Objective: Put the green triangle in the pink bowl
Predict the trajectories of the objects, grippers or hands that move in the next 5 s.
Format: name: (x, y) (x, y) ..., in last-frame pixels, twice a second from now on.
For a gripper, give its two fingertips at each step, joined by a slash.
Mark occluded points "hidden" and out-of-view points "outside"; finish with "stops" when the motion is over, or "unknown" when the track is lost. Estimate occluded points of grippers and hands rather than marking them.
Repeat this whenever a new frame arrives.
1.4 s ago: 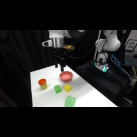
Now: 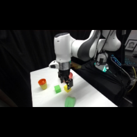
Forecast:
soft green triangle: (70, 102) (70, 102) (70, 102) (70, 102) (70, 102) (70, 103) (69, 103) (68, 102) (67, 100) (67, 93) (65, 84)
gripper: (62, 82)/(69, 88) (64, 88)/(71, 95) (66, 91)/(73, 98) (68, 95)/(75, 102) (68, 96)/(75, 103) (68, 99)/(73, 103) (69, 101)/(71, 102) (68, 100)/(69, 102) (67, 97)/(69, 99) (69, 91)/(70, 93) (67, 83)/(68, 84)

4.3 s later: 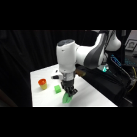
soft green triangle: (68, 97) (66, 88) (65, 80) (65, 77) (64, 74) (65, 73) (65, 73) (66, 75) (65, 76) (66, 77) (66, 77)
gripper: (68, 94)/(70, 96) (68, 87)/(70, 88) (65, 79)/(66, 80) (64, 74)/(64, 75) (64, 72)/(65, 73) (65, 71)/(66, 72) (66, 72)/(66, 73) (66, 73)/(66, 74) (65, 74)/(66, 75) (65, 72)/(65, 76) (64, 70)/(65, 74)

